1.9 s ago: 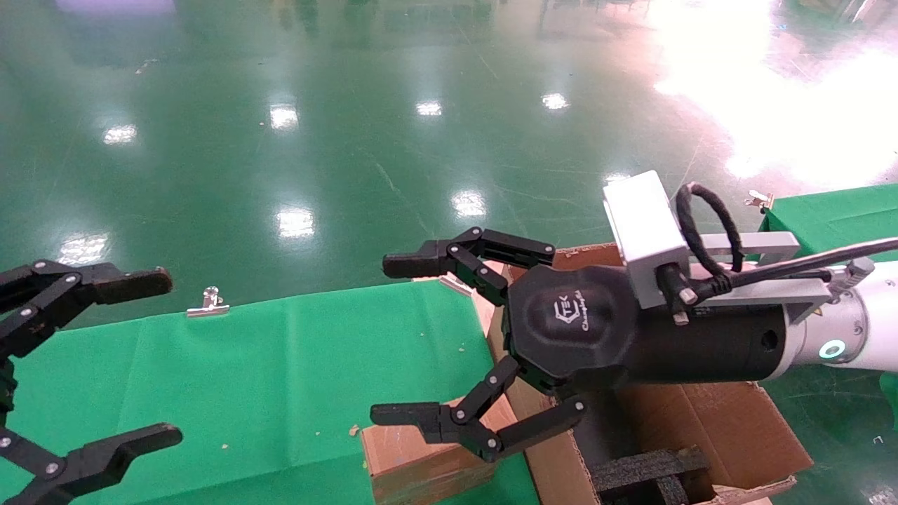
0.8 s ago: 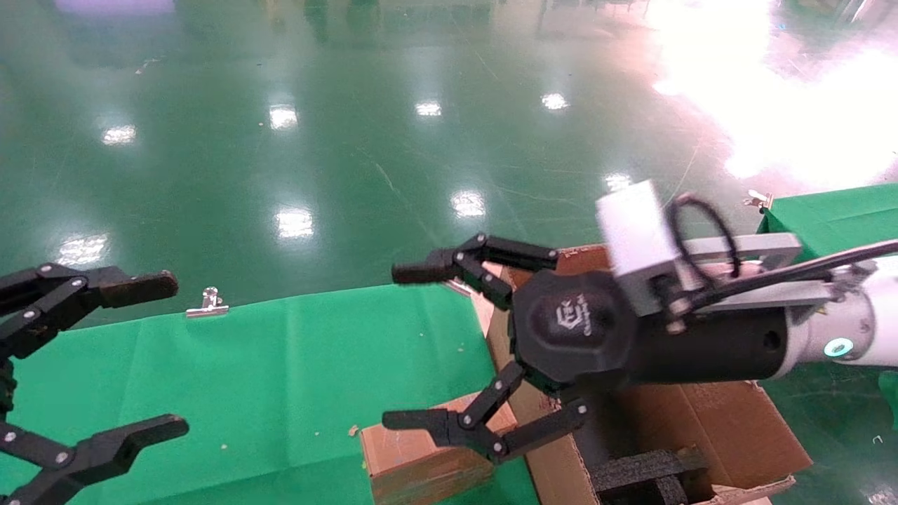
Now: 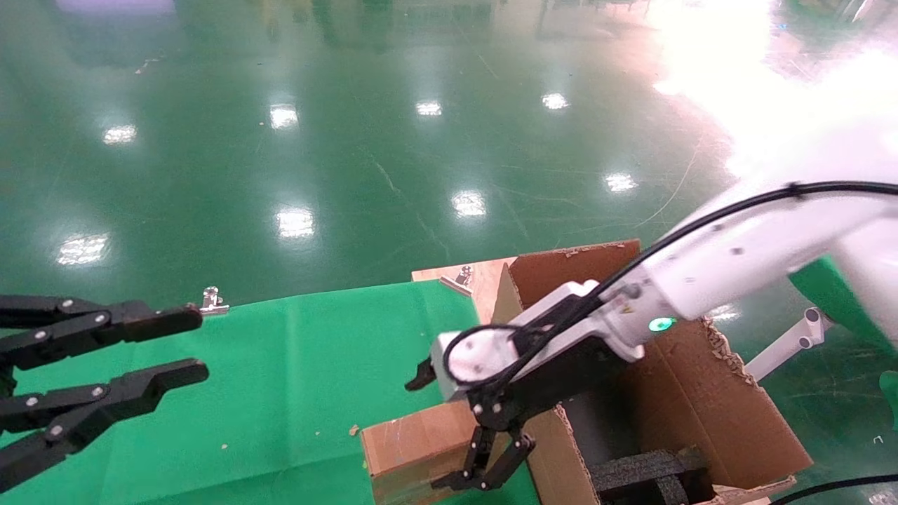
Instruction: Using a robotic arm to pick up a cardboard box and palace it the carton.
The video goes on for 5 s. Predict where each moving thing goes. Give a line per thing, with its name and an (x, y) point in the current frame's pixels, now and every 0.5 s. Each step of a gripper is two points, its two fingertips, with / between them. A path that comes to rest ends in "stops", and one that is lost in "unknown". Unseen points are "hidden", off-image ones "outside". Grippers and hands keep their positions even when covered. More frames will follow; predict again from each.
small brown cardboard box: (436, 447) (436, 447) (436, 447) (436, 447) (438, 452) (439, 446) (445, 376) (465, 302) (590, 248) (682, 286) (719, 325)
robot's left gripper: (89, 403)/(86, 349) (93, 381)/(92, 368) (93, 378)/(92, 370) (91, 392)/(89, 357) (78, 427)/(75, 333) (57, 457)/(55, 317) (51, 465)/(50, 314) stops
robot's right gripper: (434, 474)/(413, 398) (454, 467)/(425, 402) (462, 463)/(431, 402) (458, 463)/(431, 407) (449, 455)/(433, 421) (439, 438)/(431, 420) (444, 351)/(437, 336) (484, 294)/(478, 278) (607, 233)/(604, 217) (708, 278)/(707, 265) (736, 307)/(738, 297)

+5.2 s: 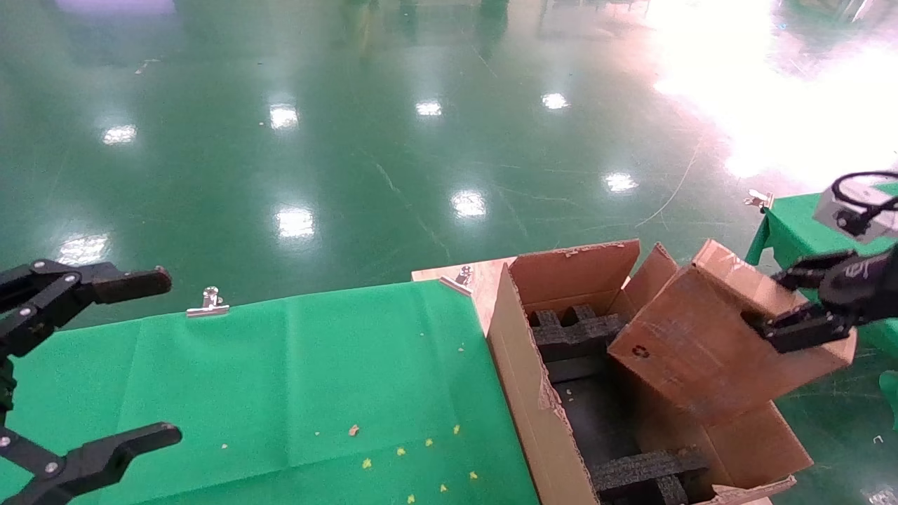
small brown cardboard box: (730, 332) (718, 340) (709, 346) (690, 345) (695, 352) (692, 354) (683, 366) (674, 378) (667, 389) (664, 394) (661, 396)
robot's right gripper: (737, 313)/(740, 304) (730, 324)/(735, 316) (726, 323)/(731, 317) (711, 318)/(718, 315) (703, 329)/(712, 327) (695, 335)/(704, 333) (684, 347)/(693, 345) (675, 362)/(683, 360) (665, 380)/(672, 378) (659, 388)/(667, 386) (657, 389)/(667, 386)

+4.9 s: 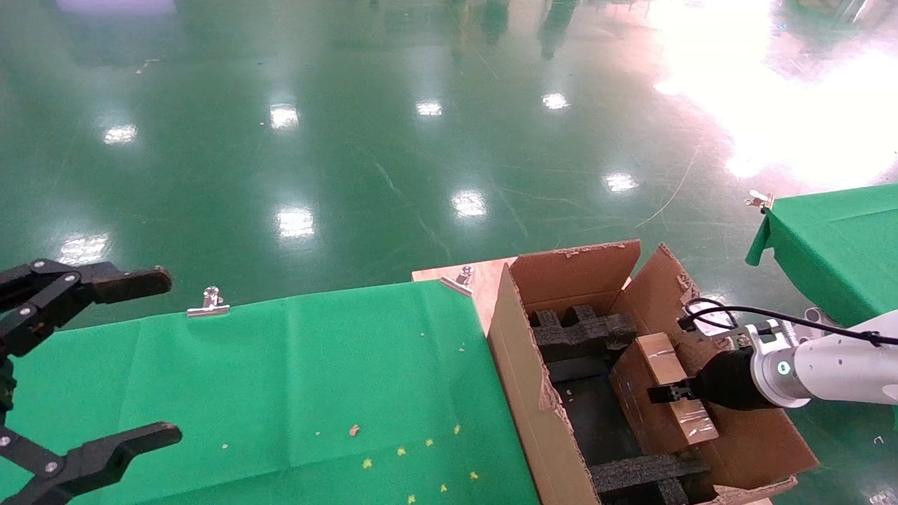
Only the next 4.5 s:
small brown cardboard box: (664, 396) (643, 400) (634, 401) stops
robot's right gripper: (657, 389)/(666, 386) (656, 383)/(676, 378) (648, 334)/(684, 323) (608, 259)/(650, 239) (561, 235)/(602, 211) (536, 244)/(575, 216) (463, 275)/(495, 232) (400, 317)/(425, 252) (374, 365)/(388, 269) (389, 403)/(395, 280)

